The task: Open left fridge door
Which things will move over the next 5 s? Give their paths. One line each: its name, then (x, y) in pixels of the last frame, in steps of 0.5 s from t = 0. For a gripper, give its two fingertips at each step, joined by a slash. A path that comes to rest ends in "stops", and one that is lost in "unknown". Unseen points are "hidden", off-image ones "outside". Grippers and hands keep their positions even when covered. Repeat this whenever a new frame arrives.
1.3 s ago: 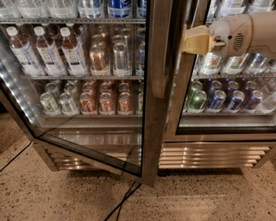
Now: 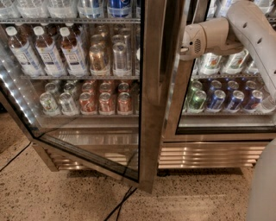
steel-framed glass fridge door: (85, 77) (85, 78) (84, 79) (84, 79) (83, 79) (82, 81) (76, 87) (72, 93) (67, 98) (64, 100) (54, 106)
robot gripper with yellow fingers: (138, 57)/(137, 53) (127, 63)/(126, 58) (116, 69)/(115, 64) (110, 71)/(109, 66) (103, 73)/(102, 68) (97, 73)/(96, 68) (92, 70)/(91, 65) (82, 81)/(80, 76) (77, 87)/(75, 81) (78, 90)/(76, 85) (86, 96)/(83, 91)

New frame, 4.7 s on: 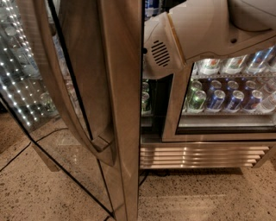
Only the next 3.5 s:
steel-framed glass fridge door: (63, 100) (50, 109) (45, 111) (47, 110) (48, 110) (48, 110) (38, 95) (28, 80)
robot gripper with yellow fingers: (81, 92)/(79, 86) (88, 99)/(86, 93) (88, 98)/(85, 92) (75, 91)/(73, 85) (61, 86)/(59, 81) (57, 87)/(54, 82) stops

